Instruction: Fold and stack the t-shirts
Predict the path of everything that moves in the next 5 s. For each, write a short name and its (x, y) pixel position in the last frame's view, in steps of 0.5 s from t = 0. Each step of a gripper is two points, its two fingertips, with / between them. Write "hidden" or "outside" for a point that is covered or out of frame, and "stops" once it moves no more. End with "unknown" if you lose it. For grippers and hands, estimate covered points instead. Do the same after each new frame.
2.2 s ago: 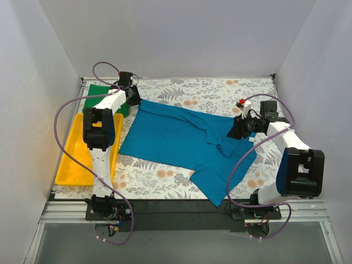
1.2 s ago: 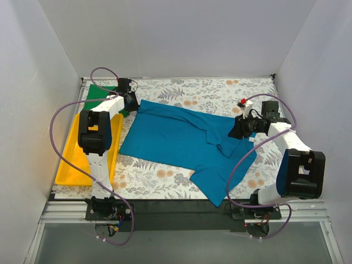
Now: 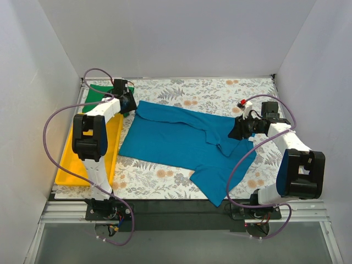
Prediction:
robot's left gripper: (128, 111)/(134, 109) (132, 99)/(140, 96) (137, 108)/(145, 105) (140, 110)/(147, 107) (143, 110)/(145, 109) (143, 109)/(145, 108) (142, 108)/(145, 106) stops
robot's right gripper: (228, 135)/(232, 133) (247, 129)/(252, 128) (250, 125)/(254, 126) (248, 124)/(250, 124) (252, 116)/(252, 116) (254, 116)/(254, 116) (255, 115)/(255, 115) (255, 118)/(255, 118) (254, 123)/(254, 123) (254, 123)/(254, 123) (253, 121)/(257, 121)

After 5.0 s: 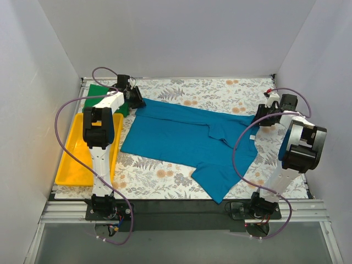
robot's left gripper: (142, 107)/(145, 105) (137, 98)/(143, 94) (129, 109)/(137, 105) (128, 122)/(136, 119) (127, 124)/(135, 121) stops
robot's right gripper: (252, 122)/(256, 122) (240, 126)/(245, 123) (223, 139)/(228, 133) (222, 142)/(226, 137) (223, 139)/(223, 139) (219, 138)/(219, 138) (219, 142)/(221, 138) (205, 134)/(208, 129) (207, 136)/(210, 132) (208, 136)/(209, 135) (207, 136)/(207, 136)

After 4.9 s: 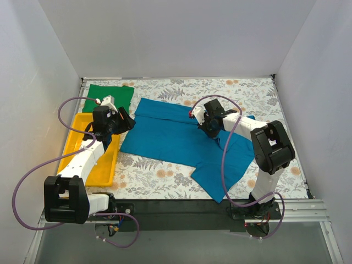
teal t-shirt: (193, 142) (193, 142) (193, 142) (193, 142) (194, 142) (199, 138) (203, 136) stops
robot's right gripper: (208, 136)/(208, 136) (204, 132)/(204, 132) (202, 134)/(204, 130) (249, 118)/(257, 116) (246, 122)/(253, 122) (252, 113)/(252, 113) (253, 111)/(254, 111) (258, 109)/(258, 109) (258, 116)/(258, 116) (258, 115)/(266, 115) (255, 108)/(264, 109)

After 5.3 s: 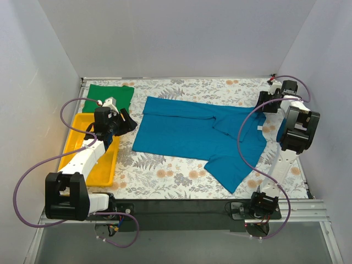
teal t-shirt: (204, 136) (206, 135) (210, 132) (212, 130) stops
robot's left gripper: (127, 127)/(136, 124) (127, 127)/(136, 124) (127, 129)/(136, 125) (130, 132)/(139, 128) (133, 145)/(140, 139) (142, 160)/(148, 153) (143, 151)/(147, 145) (146, 147)/(147, 147) (147, 144)/(148, 143) (149, 145)/(149, 144) (149, 146)/(150, 145)
robot's right gripper: (254, 110)/(263, 111) (258, 111)/(258, 111) (261, 102)/(261, 102) (254, 105)/(264, 108) (241, 118)/(251, 114) (245, 148)/(253, 135) (246, 162)/(252, 148) (254, 165)/(257, 151) (251, 188)/(248, 174) (250, 183)/(248, 176) (247, 176)/(247, 176)

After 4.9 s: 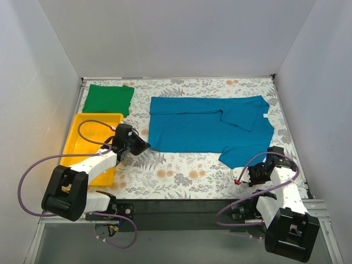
teal t-shirt: (213, 130) (212, 128) (210, 127) (209, 126) (208, 125) (208, 124) (210, 121) (211, 120) stops
robot's left gripper: (149, 146)/(150, 145) (150, 144)/(150, 144) (149, 150)/(149, 149) (148, 152)/(148, 151) (146, 148)/(147, 147) (146, 142)/(147, 142) (145, 136)/(146, 135) (148, 130)/(149, 129) (148, 126)/(149, 125) stops
robot's right gripper: (247, 177)/(247, 177) (251, 161)/(251, 161) (258, 144)/(258, 144) (268, 131)/(268, 131) (269, 128)/(269, 128) (268, 126)/(268, 126) (269, 121)/(269, 121) (269, 114)/(269, 114) (269, 110)/(269, 110) (268, 110)/(268, 110) (267, 108)/(267, 108)

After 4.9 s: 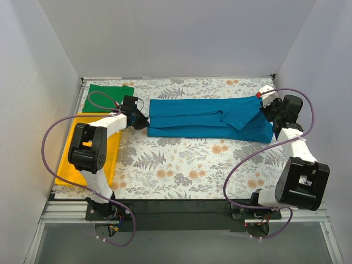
robot's left gripper: (147, 125)/(148, 124) (144, 126)/(150, 120) (136, 114)/(145, 108) (133, 124)/(143, 121) (132, 132)/(142, 129) stops
robot's right gripper: (267, 108)/(267, 108) (264, 108)/(264, 108) (263, 106)/(263, 106) (264, 106)/(264, 106) (261, 103)/(261, 103) (262, 101)/(262, 101) (258, 101)/(258, 101) (258, 97)/(258, 97) (254, 97)/(255, 97) (243, 101)/(253, 97) (236, 119)/(243, 118)

